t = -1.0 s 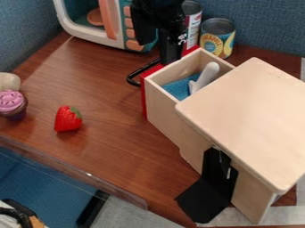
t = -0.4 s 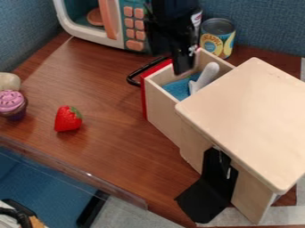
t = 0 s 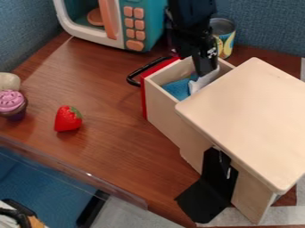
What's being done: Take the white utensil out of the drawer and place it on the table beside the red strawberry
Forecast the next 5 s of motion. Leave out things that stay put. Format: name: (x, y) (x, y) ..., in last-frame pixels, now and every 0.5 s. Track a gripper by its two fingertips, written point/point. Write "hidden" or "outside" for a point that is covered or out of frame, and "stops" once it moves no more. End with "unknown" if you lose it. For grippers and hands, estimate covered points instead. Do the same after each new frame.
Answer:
white plastic spatula: (202, 82) (202, 82) (202, 82) (202, 82) (202, 82) (202, 67) (190, 40) (143, 37) (102, 58) (88, 93) (83, 120)
black robot gripper: (207, 74)/(185, 57) (212, 74)/(192, 58) (214, 79)/(194, 63) (216, 85)/(196, 68) (213, 88)/(202, 78) (209, 69)/(203, 62) (193, 40)/(187, 35) (145, 39)/(140, 33) (104, 60)/(100, 54) (90, 95)/(86, 88) (86, 121)/(82, 114)

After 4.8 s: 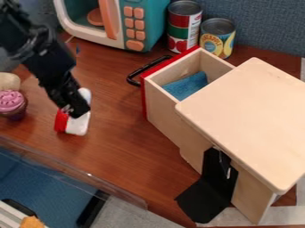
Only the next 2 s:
white plastic spatula: (80, 113) (88, 129) (94, 138) (94, 137) (94, 136)
black robot gripper: (82, 115)/(78, 108) (91, 131)/(87, 124) (96, 140)/(93, 133) (97, 138)/(93, 132) (98, 137)/(94, 130)

